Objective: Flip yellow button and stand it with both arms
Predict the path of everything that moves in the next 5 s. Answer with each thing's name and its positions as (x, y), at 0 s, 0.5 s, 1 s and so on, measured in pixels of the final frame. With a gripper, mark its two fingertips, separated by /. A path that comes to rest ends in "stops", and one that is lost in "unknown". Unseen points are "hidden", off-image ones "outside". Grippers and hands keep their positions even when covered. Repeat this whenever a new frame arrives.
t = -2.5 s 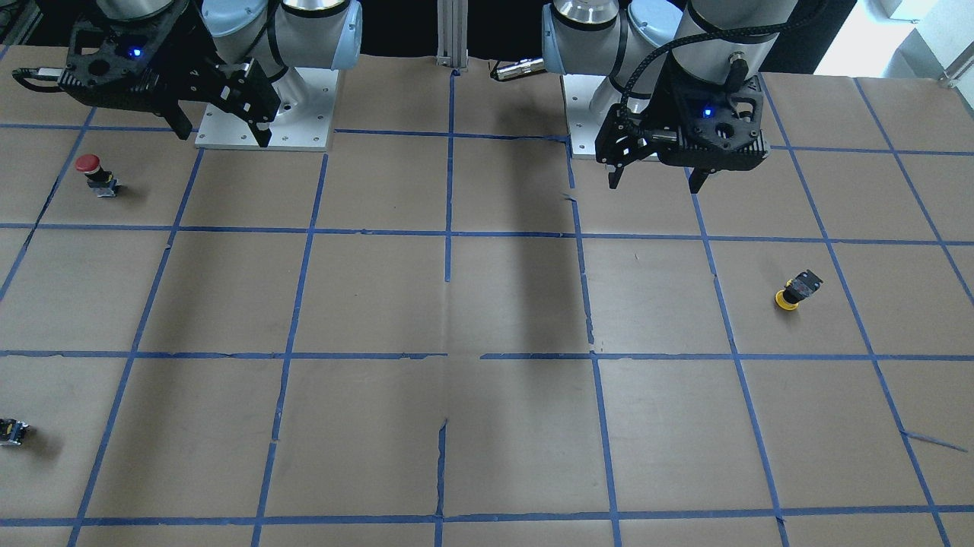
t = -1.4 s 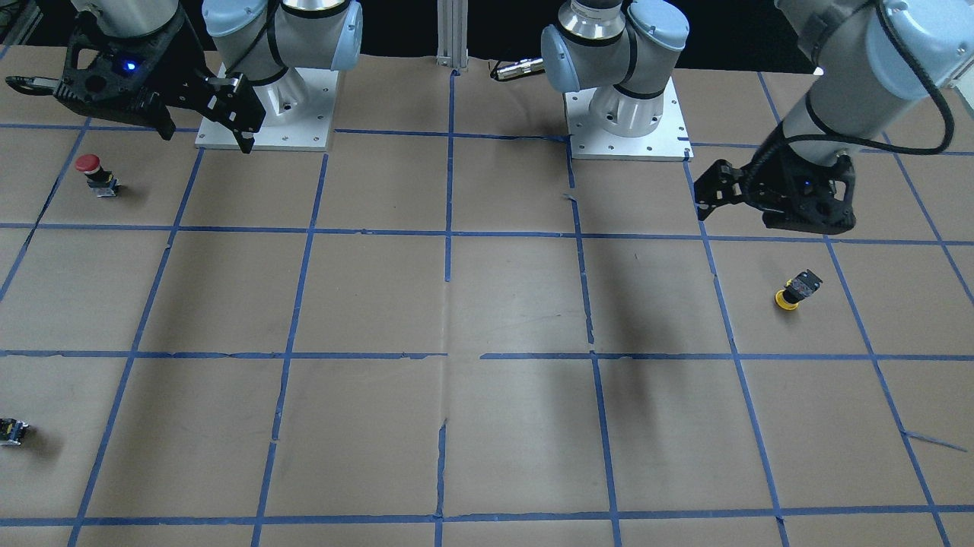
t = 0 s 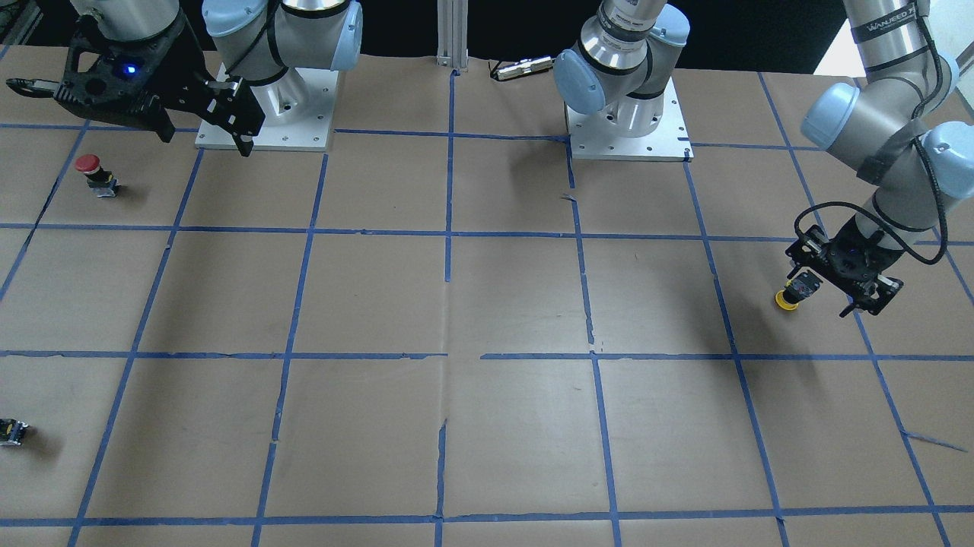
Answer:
yellow push button: (797, 290) (797, 290) (797, 290) (797, 290) (761, 285) (721, 279) (656, 261) (548, 222) (465, 182) (422, 139) (418, 134)
robot's left gripper: (839, 313)/(791, 278) (836, 315)/(791, 280) (822, 305)/(779, 272) (816, 304)/(782, 277) (810, 297)/(791, 283) (777, 290)/(758, 274) (661, 275)/(646, 255) (541, 241)/(525, 220) (474, 185)/(461, 161) (436, 150)/(426, 125) (429, 142)/(421, 117)
robot's right gripper: (245, 151)/(173, 138) (245, 151)/(173, 138) (245, 151)/(174, 138) (246, 153)/(175, 141) (249, 154)/(178, 141) (250, 154)/(180, 142) (260, 158)/(192, 146) (313, 186)/(265, 166) (331, 211)/(311, 178) (346, 190)/(332, 154) (367, 151)/(351, 116)

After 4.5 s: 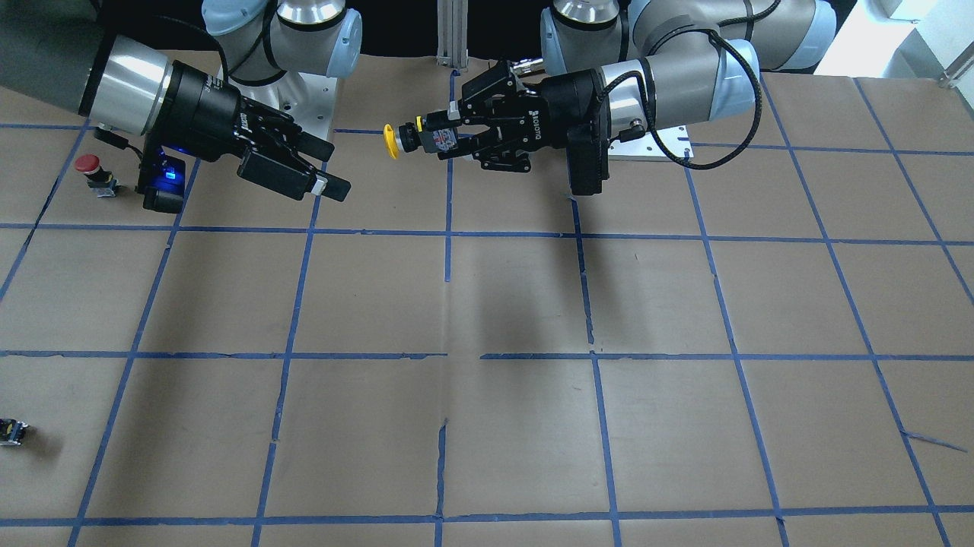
yellow push button: (422, 138) (418, 134) (416, 131) (416, 131) (416, 131) (416, 131) (398, 142) (347, 168) (294, 195) (232, 231) (155, 255)
robot's left gripper: (435, 150)/(426, 125) (429, 142)/(421, 117) (429, 143)/(421, 117) (429, 143)/(421, 118) (430, 144)/(421, 119) (430, 144)/(421, 119) (438, 151)/(424, 109) (452, 164)/(431, 113) (495, 207)/(456, 168) (569, 219)/(512, 202) (655, 211)/(588, 203)
robot's right gripper: (346, 190)/(332, 154) (368, 150)/(351, 115) (386, 152)/(372, 117) (394, 160)/(381, 123) (397, 157)/(387, 125) (400, 151)/(394, 133) (399, 151)/(393, 134) (366, 170)/(362, 152) (274, 215)/(269, 198) (216, 254)/(204, 237) (138, 269)/(123, 250)

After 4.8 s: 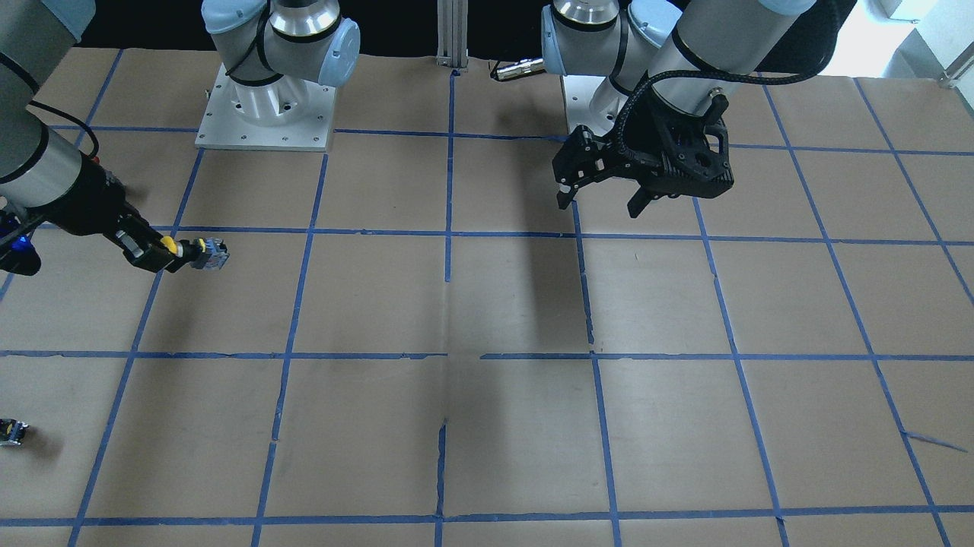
yellow push button: (196, 252) (99, 260) (52, 276) (41, 291) (37, 293) (43, 293) (49, 292) (54, 291) (58, 291) stops
robot's left gripper: (625, 213)/(562, 205) (684, 211)/(614, 205) (697, 214)/(624, 209) (698, 213)/(626, 209) stops
robot's right gripper: (178, 264)/(165, 246) (74, 271)/(61, 249) (24, 293)/(15, 269) (15, 296)/(8, 272) (13, 299)/(11, 274) (29, 298)/(29, 274) (27, 295)/(27, 271) (33, 297)/(33, 273) (35, 297)/(34, 273) (43, 297)/(41, 266) (34, 304)/(26, 251)

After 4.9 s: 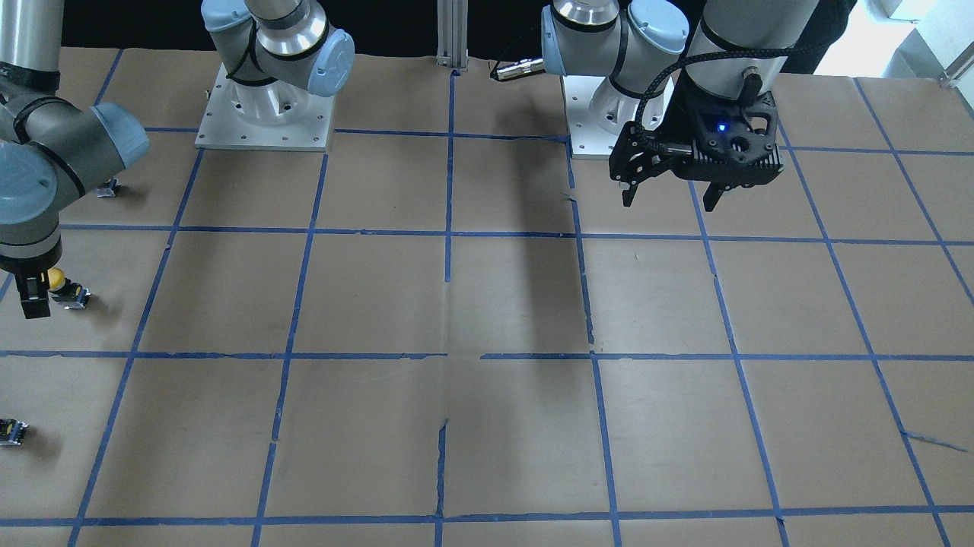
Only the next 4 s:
robot's right gripper: (36, 305)/(30, 252) (27, 302)/(6, 250) (48, 288)/(9, 241) (116, 272)/(61, 233) (215, 237)/(151, 211) (264, 194)/(194, 176) (282, 169)/(212, 158) (274, 168)/(203, 160) (262, 170)/(189, 160)

